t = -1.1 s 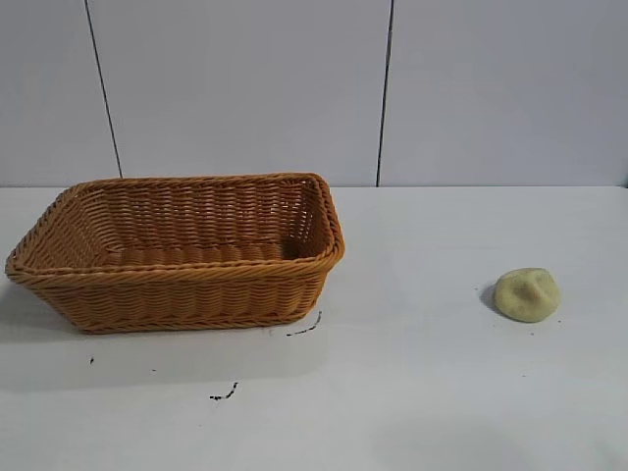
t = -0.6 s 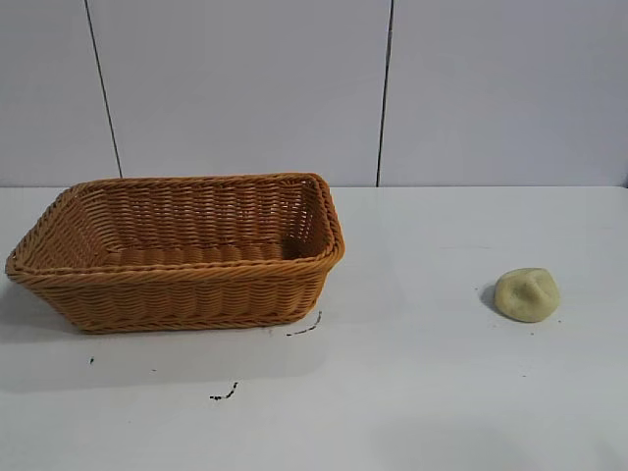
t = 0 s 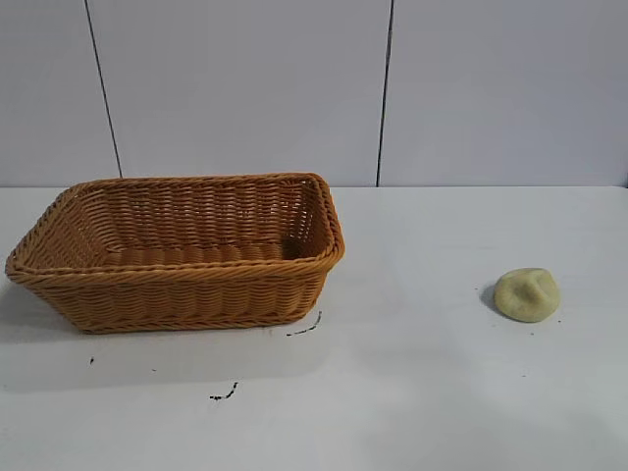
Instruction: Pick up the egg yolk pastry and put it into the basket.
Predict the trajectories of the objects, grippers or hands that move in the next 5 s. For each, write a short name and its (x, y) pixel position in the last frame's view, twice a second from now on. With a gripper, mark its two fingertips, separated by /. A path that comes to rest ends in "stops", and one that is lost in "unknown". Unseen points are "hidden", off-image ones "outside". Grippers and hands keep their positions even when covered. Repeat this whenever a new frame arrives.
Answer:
pale yellow egg yolk pastry: (527, 294) (527, 294) (527, 294) (527, 294) (529, 272) (535, 226) (533, 167) (476, 88) (297, 114) (191, 214) (188, 244)
black robot gripper: outside outside (565, 224)/(625, 220) (511, 261)/(605, 258) (503, 269)/(581, 265) (520, 232)/(570, 223) (526, 179)/(555, 166) (467, 99)/(497, 86) (291, 126)/(316, 112) (183, 228)/(212, 214) (165, 219)/(234, 206)

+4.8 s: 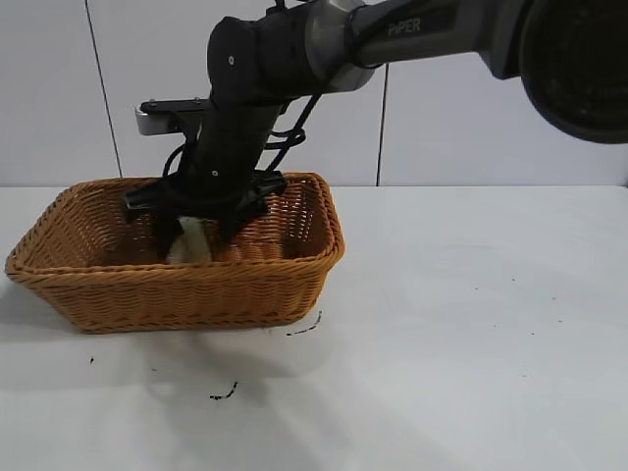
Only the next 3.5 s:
black robot gripper: (165, 255)/(224, 241) (174, 147)/(262, 135) (356, 122)/(435, 119) (480, 133)/(565, 135) (554, 115)/(621, 119) outside outside outside

